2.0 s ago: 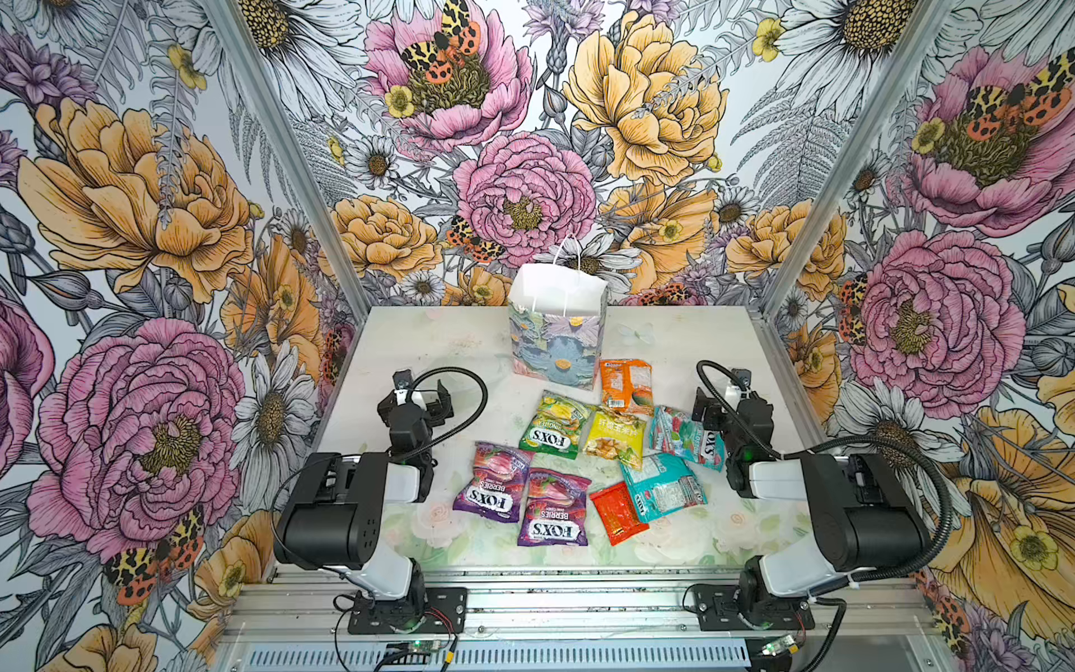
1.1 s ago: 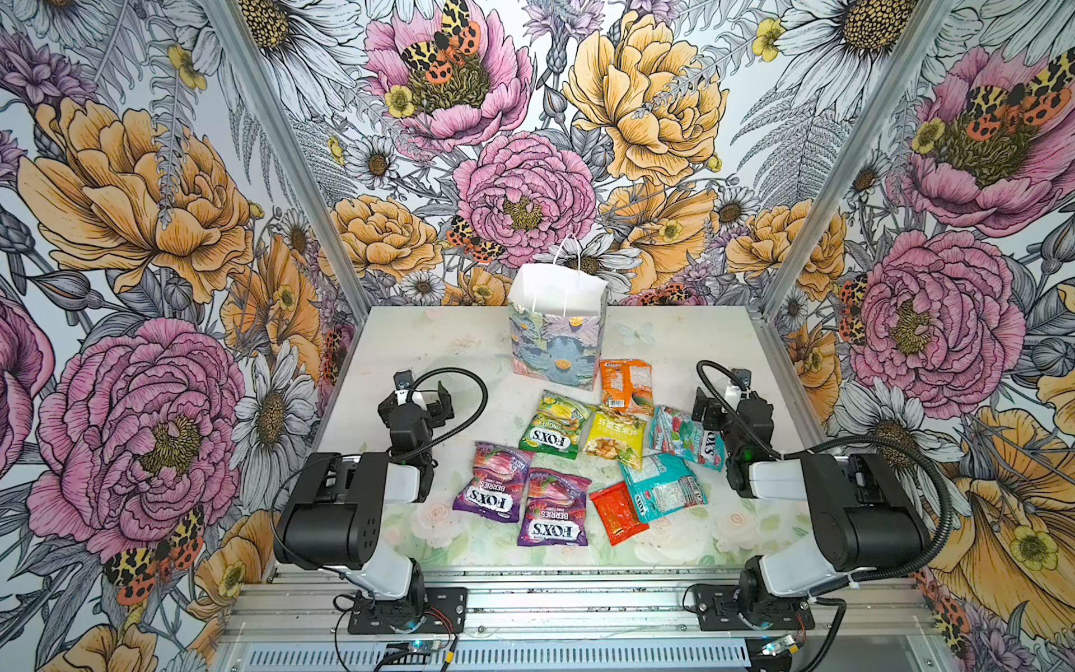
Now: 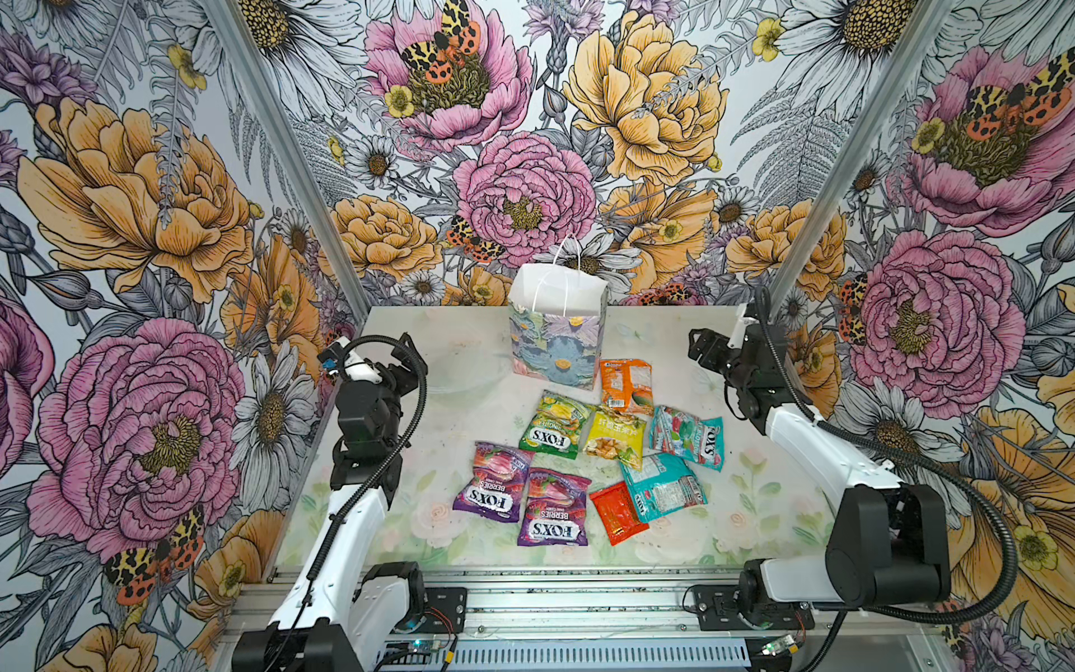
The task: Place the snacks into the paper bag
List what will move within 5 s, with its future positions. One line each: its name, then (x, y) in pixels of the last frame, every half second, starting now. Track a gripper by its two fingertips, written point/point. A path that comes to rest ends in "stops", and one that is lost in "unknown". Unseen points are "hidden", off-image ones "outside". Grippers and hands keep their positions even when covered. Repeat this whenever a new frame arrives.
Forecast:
floral paper bag: (558, 324) (558, 324) (538, 324) (522, 322) (521, 321) (522, 321) (522, 321) (521, 319) (529, 320) stops
robot's left gripper: (372, 360)/(408, 337) (409, 360)/(434, 335) (416, 362)/(438, 335) (470, 332)/(494, 306) (500, 338)/(527, 313) (510, 330)/(536, 309) (504, 328)/(525, 311) (508, 316)/(515, 311) (486, 315)/(494, 311) (487, 322)/(511, 313) (488, 309)/(514, 299)
robot's right gripper: (691, 333)/(721, 345) (619, 334)/(645, 340) (573, 340)/(599, 342) (551, 342)/(577, 344) (599, 356)/(626, 360) (623, 375)/(653, 378) (623, 382)/(657, 382) (625, 380)/(658, 380) (625, 380)/(658, 381) (625, 380)/(658, 381) (631, 384)/(664, 387)

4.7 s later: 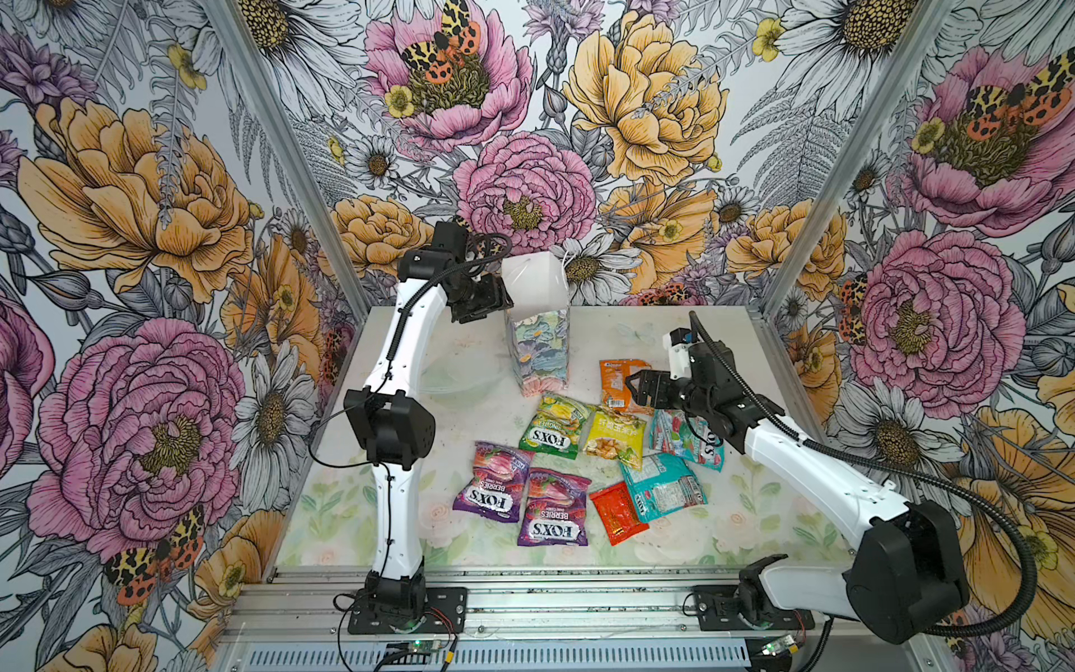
floral paper bag: (537, 321) (537, 321) (534, 322) (521, 324) (498, 334) (487, 342) (493, 344) stops
robot's left gripper: (487, 314)/(512, 305) (494, 310)/(520, 300) (504, 311)/(513, 308) (490, 314)/(491, 314) (462, 323)/(463, 323) (454, 331)/(479, 325) (467, 327)/(474, 326) stops
robot's right gripper: (627, 381)/(659, 383) (633, 386)/(666, 389) (634, 390)/(667, 393) (633, 390)/(665, 394) (632, 390)/(662, 398) (632, 389)/(663, 397) (644, 402)/(670, 412) (675, 446)/(695, 463) (689, 461)/(706, 481) (686, 451)/(701, 472) (686, 442)/(697, 457)

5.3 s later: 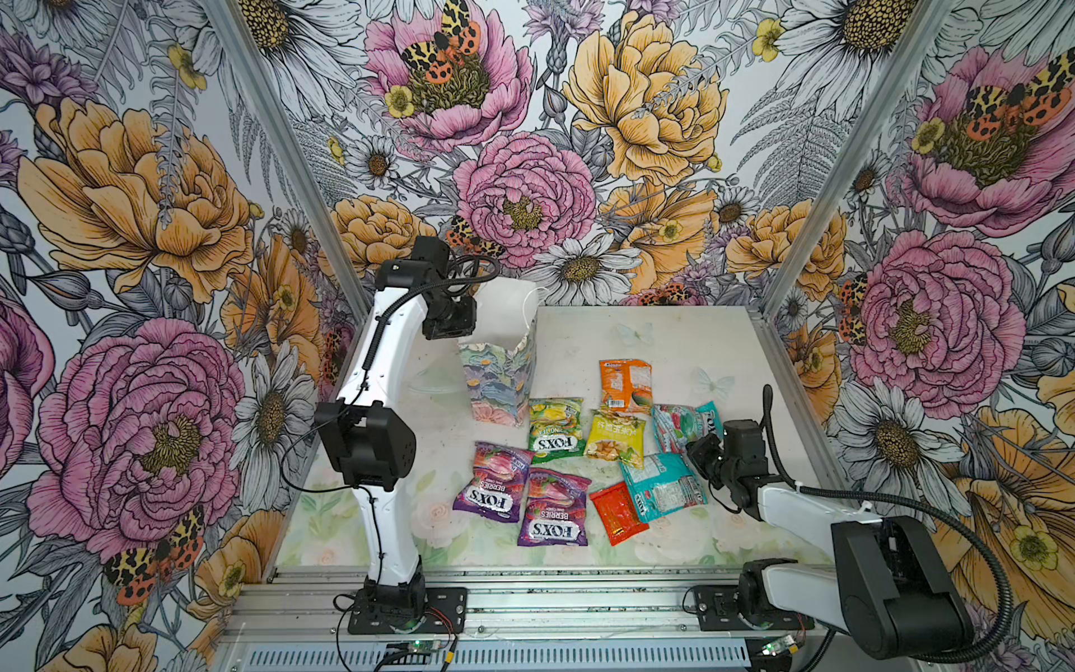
teal and pink Fox's candy packet: (687, 427) (692, 417) (678, 383) (628, 331) (592, 314) (556, 296) (521, 279) (519, 307) (507, 316) (506, 318) (506, 344)
robot's right gripper: (688, 446)/(692, 451) (694, 423)/(695, 424) (678, 378)/(679, 378) (632, 325)/(633, 325) (601, 275)/(602, 275) (564, 233)/(565, 233) (525, 270)/(526, 269) (522, 300)/(523, 299) (508, 306)/(508, 305) (504, 307)/(504, 306) (504, 299)/(520, 293)

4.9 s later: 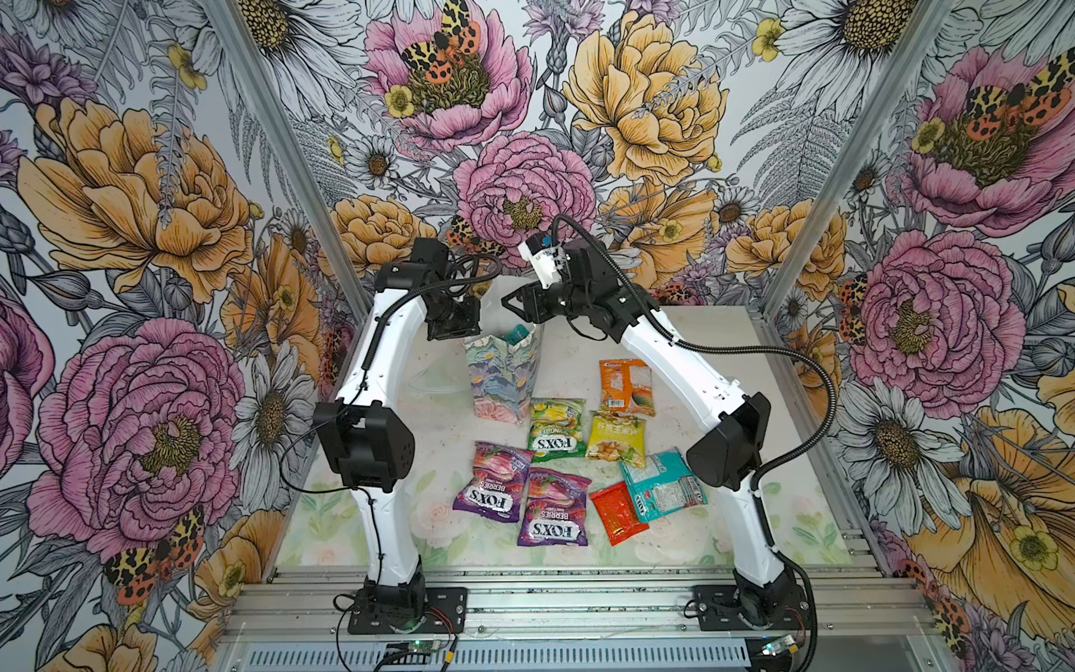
teal snack pouch: (663, 486) (663, 486) (663, 486) (663, 486) (663, 486) (663, 486) (662, 484) (657, 481) (657, 478) (657, 477) (678, 466)
robot's right gripper: (504, 301)/(518, 295) (533, 260)/(557, 253) (595, 340)/(632, 336) (645, 441)/(687, 452) (655, 499)/(696, 517) (656, 507)/(689, 526) (662, 490)/(688, 513) (665, 484)/(682, 503) (672, 489)/(679, 497) (677, 487)/(677, 488) (694, 466)/(695, 467)

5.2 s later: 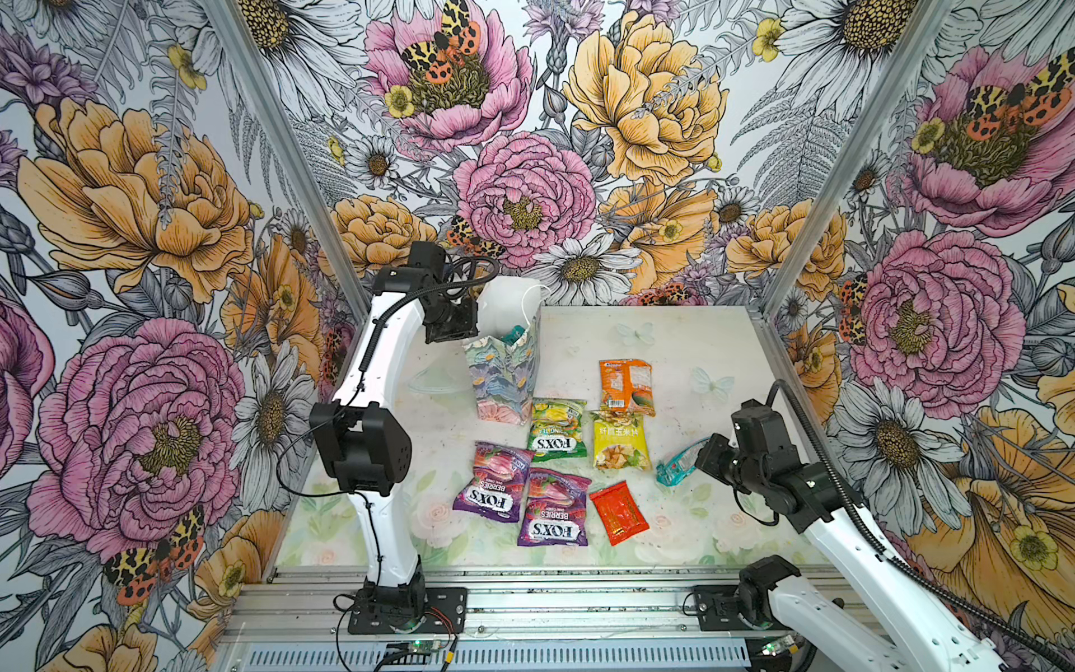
teal snack pouch: (685, 462) (682, 423) (643, 366) (609, 303) (579, 258) (540, 254) (517, 282) (521, 305) (512, 312) stops
robot's right gripper: (701, 452)/(702, 453) (701, 414)/(702, 414) (658, 356)/(658, 356) (624, 292)/(624, 292) (594, 242)/(595, 242) (551, 239)/(551, 239) (529, 266)/(529, 266) (532, 287)/(533, 287) (518, 297)/(519, 297) (511, 296)/(512, 296) (519, 287)/(519, 286)

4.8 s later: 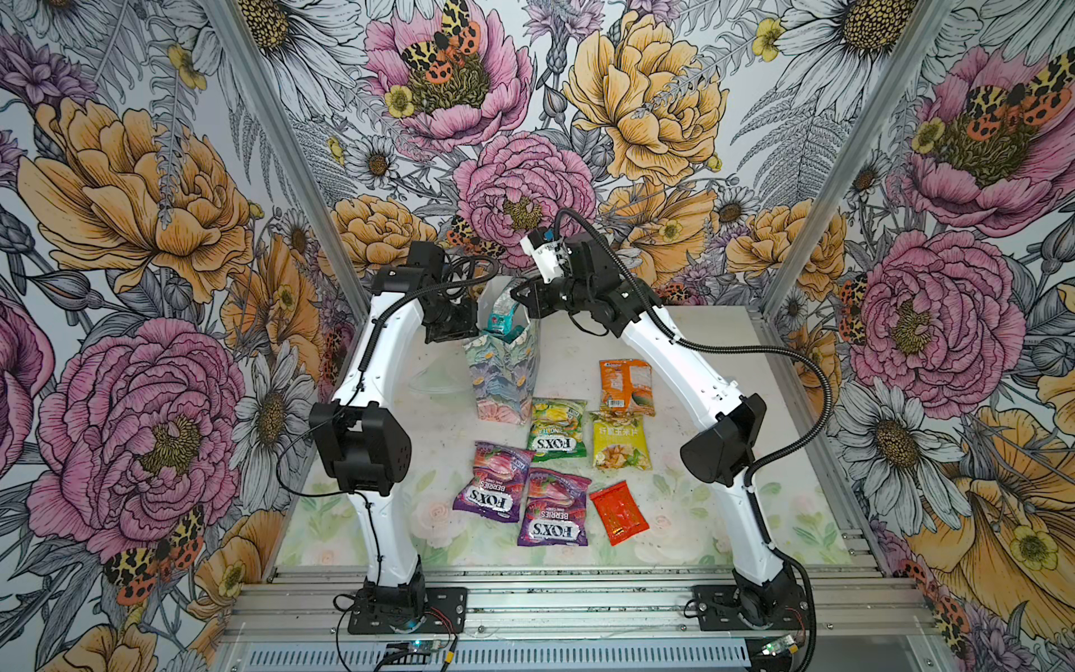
teal snack pouch: (506, 311) (509, 302) (506, 314) (507, 317) (507, 341) stops
robot's right gripper: (514, 292)/(515, 292) (521, 281)/(522, 281) (511, 294)/(512, 294) (510, 295)/(510, 295) (504, 294)/(522, 288) (521, 286)/(544, 279) (585, 357)/(615, 351) (618, 410)/(652, 411) (625, 444)/(656, 449) (629, 443)/(655, 449) (625, 442)/(643, 447)

